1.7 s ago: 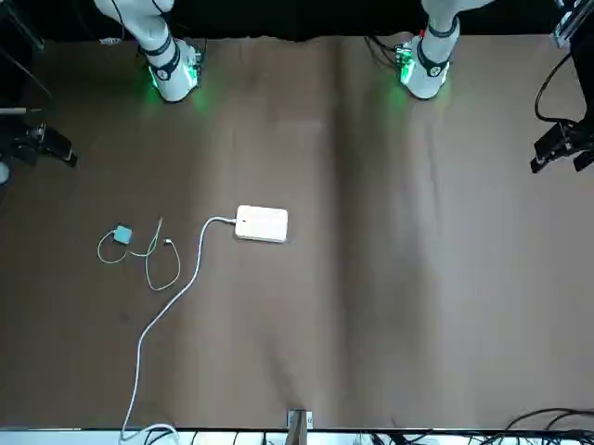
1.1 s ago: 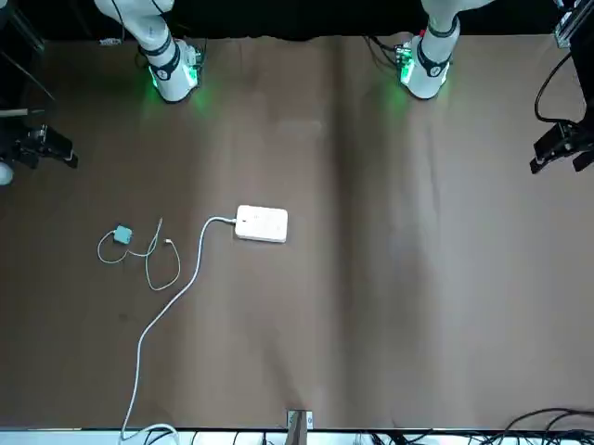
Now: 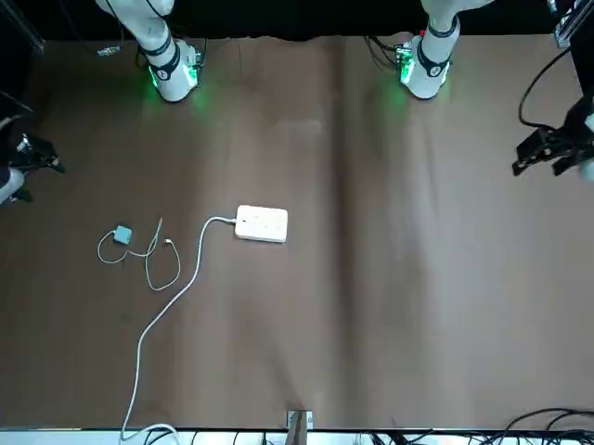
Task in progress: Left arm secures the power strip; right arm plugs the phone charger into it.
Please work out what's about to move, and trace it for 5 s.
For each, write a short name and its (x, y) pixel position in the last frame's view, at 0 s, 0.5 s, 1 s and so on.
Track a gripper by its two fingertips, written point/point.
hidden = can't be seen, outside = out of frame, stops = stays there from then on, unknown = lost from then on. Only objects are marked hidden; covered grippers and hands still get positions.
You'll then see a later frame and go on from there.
left gripper: (64, 171)/(32, 199) (65, 184)/(52, 224) (86, 200)/(83, 239) (101, 204)/(101, 241) (110, 205)/(106, 241) (117, 208)/(110, 242) (123, 213)/(115, 246) (127, 218)/(119, 249) (127, 221)/(120, 247) stops
right gripper: (515, 174)/(556, 174) (479, 186)/(512, 189) (443, 199)/(472, 205) (398, 215)/(425, 223) (366, 227)/(387, 234) (341, 235)/(353, 239) (322, 232)/(329, 234) (301, 229)/(307, 231) (291, 227)/(296, 229) (281, 225)/(286, 227) (274, 224)/(279, 226)

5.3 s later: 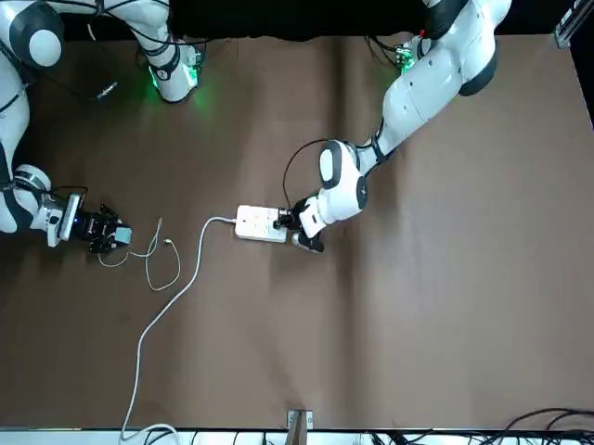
light blue phone charger: (122, 235) (116, 244) (105, 244) (100, 242) (129, 235) (170, 226) (202, 215) (219, 212) (232, 213) (245, 215) (250, 217)
left gripper: (127, 226)/(122, 245) (120, 236)/(116, 254) (110, 234)/(107, 255) (107, 231)/(103, 254) (136, 225)/(127, 246) (178, 218)/(164, 235) (210, 210)/(197, 224) (226, 207)/(215, 220) (237, 208)/(230, 222) (249, 209)/(244, 223) (252, 210)/(249, 225)

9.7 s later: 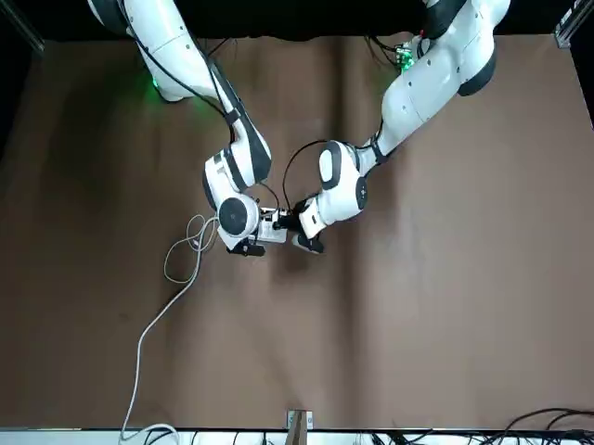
left gripper: (257, 208)/(255, 223) (257, 207)/(255, 224) (258, 207)/(255, 225) (220, 220)/(217, 235) (155, 241)/(153, 250) (87, 232)/(85, 240) (63, 199)/(59, 207) (72, 180)/(68, 187) (73, 167)/(69, 174) (70, 167)/(67, 175) (68, 168)/(64, 175)
right gripper: (274, 225)/(278, 227) (274, 225)/(278, 227) (274, 225)/(278, 227) (273, 229)/(278, 231) (272, 234)/(276, 237) (278, 238)/(282, 241) (298, 244)/(304, 248) (336, 246)/(348, 252) (385, 238)/(406, 247) (428, 219)/(458, 225) (471, 199)/(510, 203)

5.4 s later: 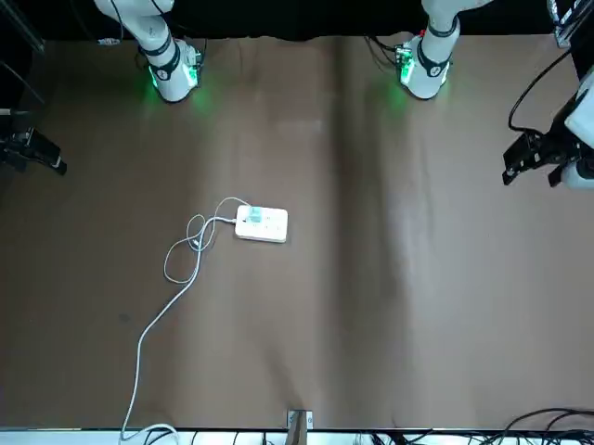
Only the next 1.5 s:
right gripper: (506, 184)/(552, 185) (508, 176)/(553, 176) (509, 168)/(554, 167) (510, 162)/(554, 160)

